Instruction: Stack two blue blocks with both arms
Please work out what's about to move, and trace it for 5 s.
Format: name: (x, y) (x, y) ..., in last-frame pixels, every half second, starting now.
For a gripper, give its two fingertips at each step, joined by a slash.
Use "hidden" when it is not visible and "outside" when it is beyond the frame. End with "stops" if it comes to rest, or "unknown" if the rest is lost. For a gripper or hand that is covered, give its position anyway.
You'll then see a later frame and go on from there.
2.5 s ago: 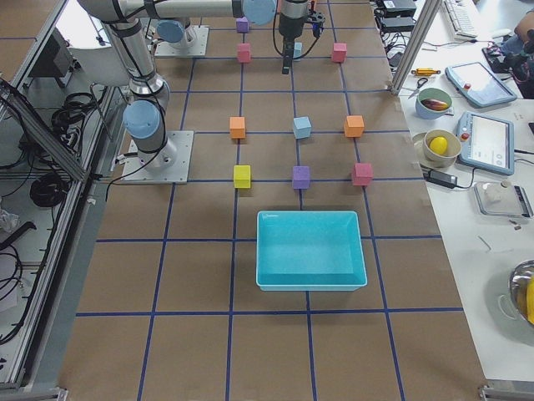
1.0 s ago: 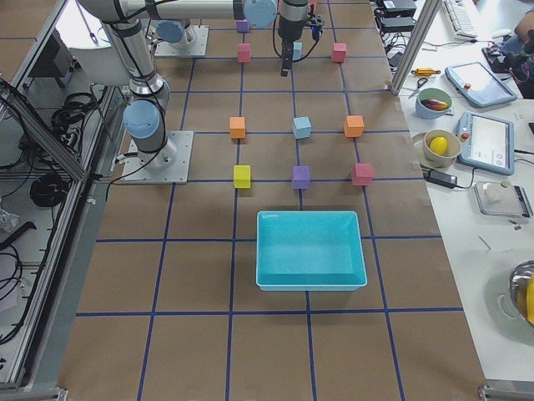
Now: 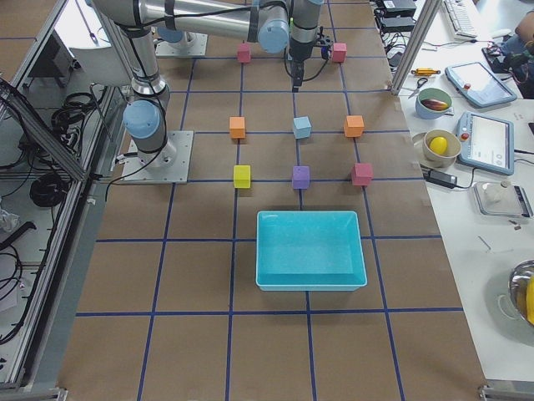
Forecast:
light blue block: (302, 127) (302, 127) (302, 127) (308, 114) (315, 97) (321, 82) (314, 79) (311, 82) (309, 84) (306, 87) (305, 86)
robot's left gripper: (295, 24)/(295, 35) (294, 35)/(294, 46) (293, 40)/(293, 50) (293, 42)/(293, 52) (292, 44)/(292, 54) (295, 45)/(295, 55) (296, 48)/(296, 54) (301, 42)/(302, 48) (308, 37)/(309, 42) (312, 34)/(313, 40) (314, 33)/(315, 39)
robot's right gripper: (297, 77)/(298, 93) (308, 103)/(311, 118) (304, 115)/(307, 130) (303, 120)/(306, 132) (317, 103)/(318, 113) (326, 78)/(325, 88) (318, 75)/(317, 84) (312, 78)/(311, 86) (310, 82)/(309, 90) stops

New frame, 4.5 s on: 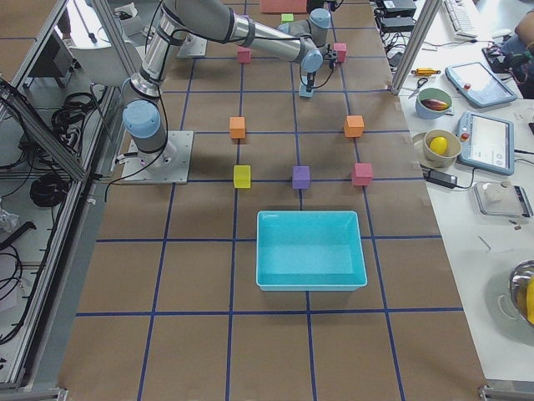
light blue block: hidden hidden hidden hidden hidden (309, 63) (306, 71) stops
robot's left gripper: (312, 34)/(313, 40) (314, 33)/(315, 39) (314, 33)/(315, 39) (313, 38)/(315, 44) (310, 50)/(312, 57) (307, 61)/(309, 68) (304, 70)/(306, 77) (303, 73)/(305, 80) (311, 55)/(314, 67) (313, 3)/(315, 13) outside
robot's right gripper: (309, 83)/(308, 91) (307, 81)/(307, 90) (309, 77)/(308, 91) (322, 72)/(320, 87) (307, 62)/(308, 78) (296, 64)/(295, 80) (294, 60)/(294, 77) (293, 59)/(292, 76) (292, 59)/(292, 75) (290, 58)/(290, 74) (288, 58)/(287, 75)

